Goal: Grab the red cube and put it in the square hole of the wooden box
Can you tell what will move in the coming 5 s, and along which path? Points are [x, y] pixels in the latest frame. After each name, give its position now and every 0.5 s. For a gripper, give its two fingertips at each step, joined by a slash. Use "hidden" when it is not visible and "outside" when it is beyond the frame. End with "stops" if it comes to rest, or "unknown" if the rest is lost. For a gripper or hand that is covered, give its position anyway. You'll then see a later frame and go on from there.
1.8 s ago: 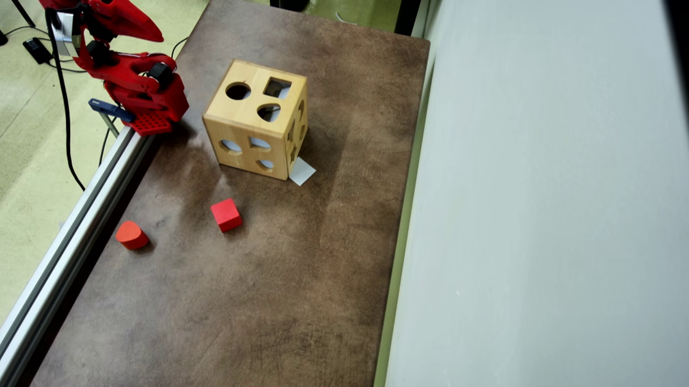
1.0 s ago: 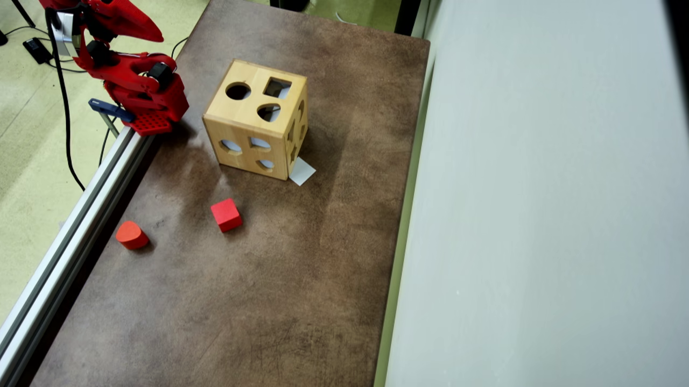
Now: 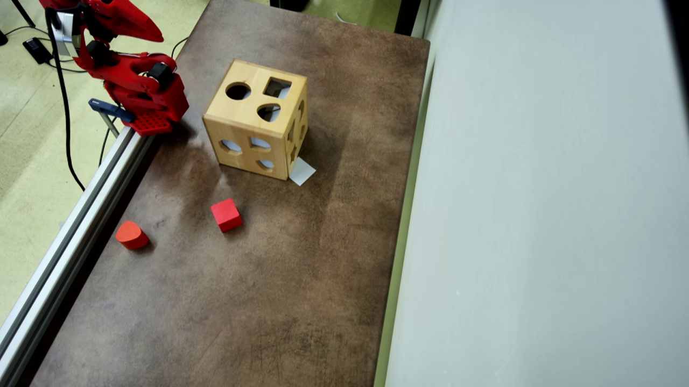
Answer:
gripper: [168, 45]/[168, 45] [184, 43]/[185, 42] [210, 100]/[210, 100] [212, 193]/[212, 192] [225, 217]/[225, 216] [233, 216]/[231, 209] [212, 212]/[205, 185] [217, 221]/[210, 194] [218, 219]/[210, 193] [222, 218]/[214, 192] [225, 223]/[216, 197]

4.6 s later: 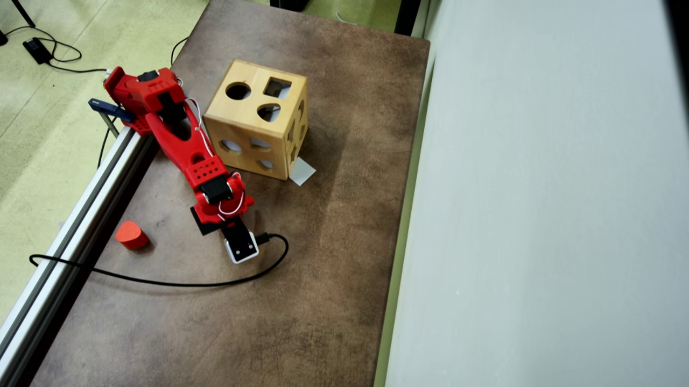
red cube: [226, 215] [226, 215] [226, 215] [226, 210] [224, 185] [243, 140] [262, 94] [270, 70] [271, 68] [273, 75] [275, 78]
gripper: [224, 222]/[215, 196] [224, 222]/[216, 197] [224, 222]/[218, 202] [225, 224]/[221, 209] [214, 198]/[214, 183] [222, 153]/[235, 141] [257, 102]/[265, 90] [264, 75]/[270, 63] [264, 75]/[270, 63] [264, 83]/[271, 71] [269, 84]/[275, 73]

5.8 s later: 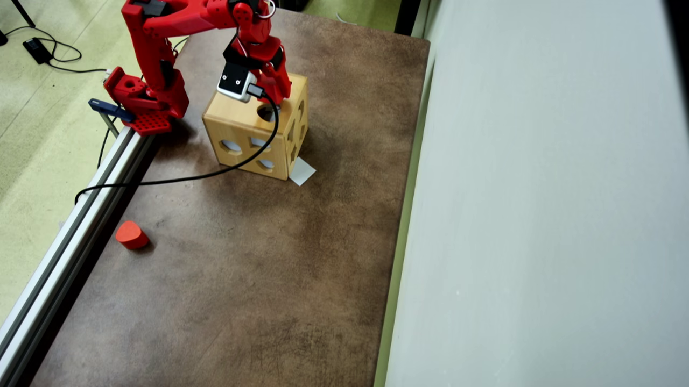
red cube: [272, 91] [274, 83] [276, 81] [277, 83] [277, 82] [277, 80] [275, 75] [271, 67] [269, 68] [271, 74] [277, 78]
gripper: [265, 97]/[274, 86] [268, 86]/[275, 75] [268, 85]/[275, 74] [269, 90]/[275, 80] [269, 90]/[276, 79] [268, 83]/[274, 72] [268, 82]/[273, 71] [266, 70]/[272, 58] [265, 77]/[273, 65] [270, 77]/[279, 66] [272, 83]/[280, 73]

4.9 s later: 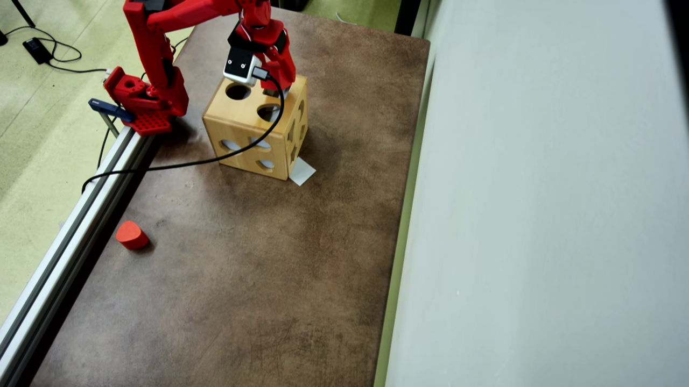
gripper: [272, 82]/[280, 71] [271, 83]/[279, 72] [267, 79]/[275, 69] [265, 77]/[274, 64] [264, 60]/[270, 45] [260, 55]/[262, 48] [259, 77]/[262, 70] [261, 101]/[264, 95] [264, 97]/[266, 91] [252, 81]/[255, 74] [260, 94]/[263, 88]

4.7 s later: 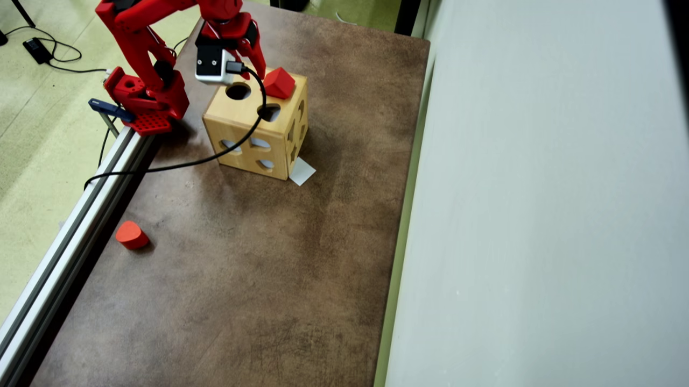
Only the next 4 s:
gripper: [255, 85]/[258, 79] [274, 99]/[276, 93] [262, 76]/[264, 69] [254, 75]/[255, 69] [262, 95]/[263, 90] [250, 74]/[250, 68] [186, 22]/[187, 16] [172, 42]/[176, 36] [168, 45]/[168, 44]

